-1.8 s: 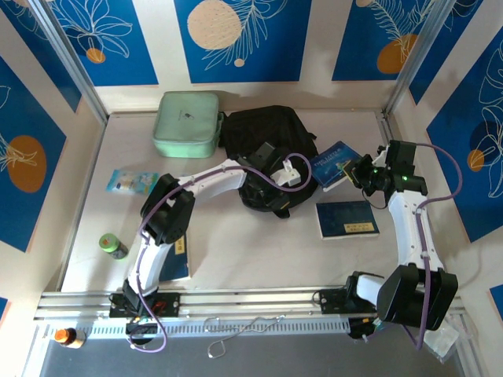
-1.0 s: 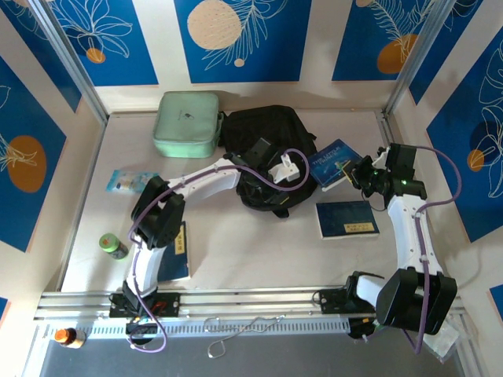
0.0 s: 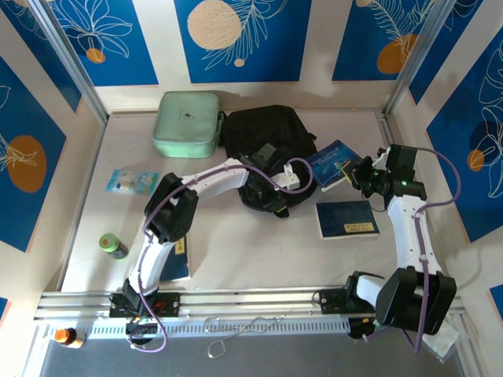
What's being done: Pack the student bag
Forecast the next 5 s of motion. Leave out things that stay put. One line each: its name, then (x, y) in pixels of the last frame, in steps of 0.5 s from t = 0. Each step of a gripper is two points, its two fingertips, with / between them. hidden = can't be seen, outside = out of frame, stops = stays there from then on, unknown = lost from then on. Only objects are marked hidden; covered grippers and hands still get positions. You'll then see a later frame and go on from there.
black backpack: (270, 157) (271, 155) (272, 155) (274, 157) (277, 162) stops
blue illustrated book: (333, 165) (340, 164) (347, 166) (337, 174) (308, 178) (295, 170) (286, 166) (281, 164) (281, 169) hidden hidden
left gripper: (285, 207)/(281, 209) (282, 194)/(279, 197) (278, 174)/(276, 177) (281, 158)/(279, 160) (287, 150)/(285, 152) (290, 151)/(288, 153) (291, 151)/(288, 153) (290, 152)/(287, 154) (280, 159)/(277, 162) (249, 183)/(242, 187) (217, 206)/(206, 213)
right gripper: (341, 168)/(343, 171) (348, 168)/(349, 171) (354, 173)/(356, 176) (344, 180)/(346, 183) (317, 181)/(319, 185) (302, 174)/(304, 177) (293, 170)/(296, 175) (289, 166)/(295, 178) (292, 165)/(302, 182) (287, 161)/(296, 173) (282, 157)/(289, 165)

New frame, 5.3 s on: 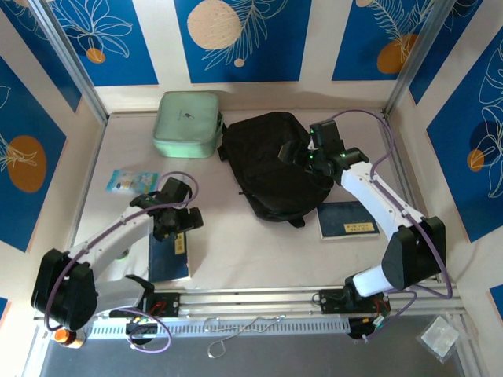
navy book with yellow label: (168, 252) (184, 240) (200, 227) (207, 222) (207, 223) (207, 223) (208, 223) (210, 220) (211, 217) (210, 211) (209, 203)
left gripper: (200, 219)/(188, 227) (216, 210)/(198, 223) (231, 201)/(209, 219) (220, 186)/(196, 203) (201, 205)/(179, 220) (202, 214)/(185, 225) (200, 215)/(188, 225) (203, 212)/(194, 219) (205, 208)/(201, 213) (204, 203)/(201, 207) (200, 198)/(198, 201)
right gripper: (280, 155)/(286, 161) (279, 157)/(286, 164) (279, 160)/(285, 167) (251, 173)/(258, 180) (216, 197)/(222, 203) (219, 210)/(226, 214) (220, 213)/(226, 216) (222, 212)/(228, 215) (223, 211)/(229, 215) (225, 205)/(231, 209) (225, 196)/(232, 201)

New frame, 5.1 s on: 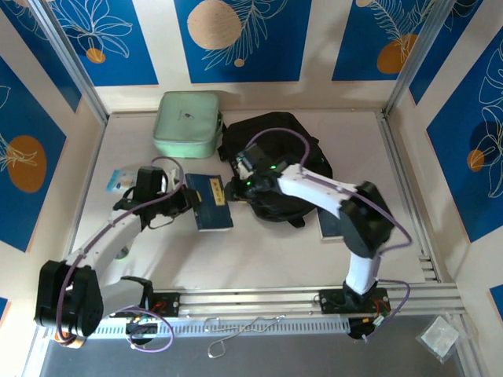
navy book with yellow label: (208, 202) (219, 159) (229, 143) (237, 140) (243, 143) (281, 144) (320, 149) (330, 157) (333, 159) (336, 159) (342, 163)
left gripper: (200, 197)/(197, 200) (210, 159)/(207, 162) (220, 145)/(218, 148) (228, 143)/(226, 146) (231, 144)/(228, 156) (251, 164)/(244, 176) (287, 202)/(280, 206) (299, 214)/(292, 215) (301, 218)/(296, 217) (299, 220)/(296, 218) (299, 213)/(296, 214)
right gripper: (226, 194)/(233, 200) (255, 168)/(266, 180) (254, 158)/(260, 176) (248, 154)/(250, 170) (256, 153)/(258, 161) (292, 152)/(295, 157) (329, 159)/(331, 162) (338, 165)/(340, 168) (341, 167)/(342, 170) (343, 167)/(344, 170) (349, 171)/(350, 174)

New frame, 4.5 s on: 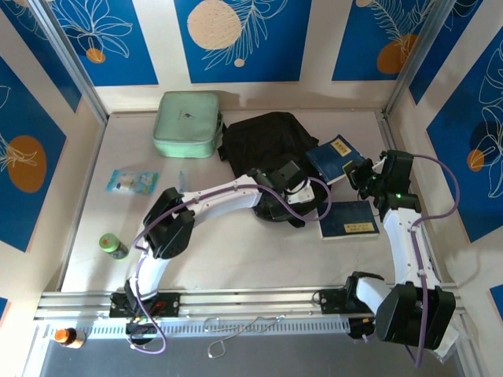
black backpack: (276, 166) (276, 166) (276, 166) (276, 165) (277, 164) (277, 164) (277, 164) (277, 165) (277, 166) (277, 166) (280, 153)
navy book with yellow label: (336, 159) (342, 163) (360, 162) (345, 170) (306, 176) (293, 170) (285, 166) (284, 168) hidden hidden hidden
left gripper: (299, 220)/(296, 218) (299, 213)/(296, 214) (294, 180)/(292, 182) (288, 162)/(286, 164) (290, 159)/(287, 161) (291, 159)/(288, 161) (291, 159)/(288, 161) (281, 161)/(279, 164) (288, 191)/(276, 198) (284, 195)/(276, 200) (281, 173)/(275, 177)
right gripper: (343, 167)/(344, 170) (349, 171)/(350, 174) (364, 172)/(365, 175) (351, 178)/(353, 181) (318, 181)/(319, 184) (304, 177)/(306, 181) (295, 172)/(299, 178) (298, 165)/(304, 185) (334, 178)/(344, 196) (337, 177)/(347, 196) (333, 189)/(344, 209)

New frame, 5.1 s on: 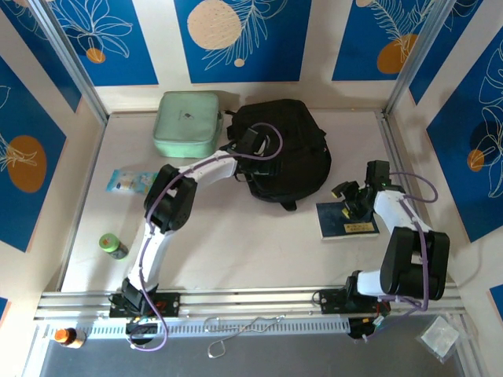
navy book with yellow label: (347, 219) (347, 219) (319, 224) (302, 230) (286, 235) (271, 238) (261, 234) (251, 230) (240, 226) stops
left gripper: (281, 169)/(275, 173) (281, 158)/(274, 163) (264, 167)/(258, 172) (255, 168)/(249, 173) (247, 172)/(240, 177) (239, 186)/(232, 192) (233, 194)/(223, 202) (226, 202)/(214, 212) (220, 210)/(205, 222) (222, 218)/(211, 226) (225, 217)/(217, 224)
right gripper: (332, 192)/(343, 211) (320, 201)/(333, 218) (294, 214)/(307, 225) (290, 211)/(304, 220) (283, 210)/(298, 218) (266, 220)/(278, 225) (260, 216)/(270, 221) (254, 212)/(262, 216) (248, 207)/(255, 211) (250, 212)/(257, 215) (250, 212)/(257, 215)

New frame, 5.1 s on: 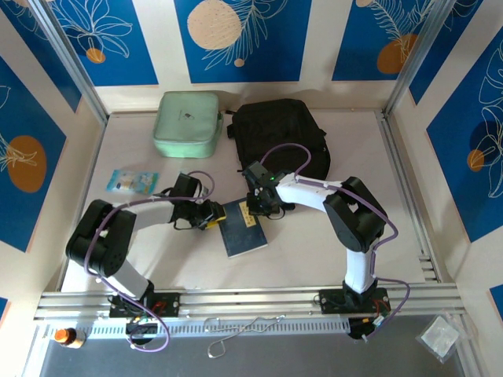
black backpack: (280, 150) (280, 150) (280, 150) (280, 150) (280, 150) (280, 150) (280, 150) (280, 150) (280, 150) (277, 154) (270, 168)
navy book with yellow label: (240, 226) (244, 220) (238, 200) (232, 181) (235, 160) (243, 152) (248, 152) (282, 155) (318, 164) (322, 174) (325, 170)
left gripper: (226, 217)/(219, 224) (230, 204)/(228, 208) (225, 187)/(223, 191) (221, 170)/(218, 174) (223, 152)/(221, 156) (230, 146)/(228, 149) (233, 148)/(231, 151) (244, 156)/(237, 167) (280, 175)/(273, 180) (273, 193)/(267, 195) (270, 212)/(265, 214)
right gripper: (250, 212)/(257, 215) (250, 211)/(257, 214) (258, 199)/(267, 206) (267, 187)/(278, 197) (270, 173)/(278, 189) (265, 166)/(269, 182) (260, 165)/(264, 176) (290, 165)/(294, 171) (321, 174)/(323, 177) (323, 180)/(325, 183) (326, 175)/(328, 178)

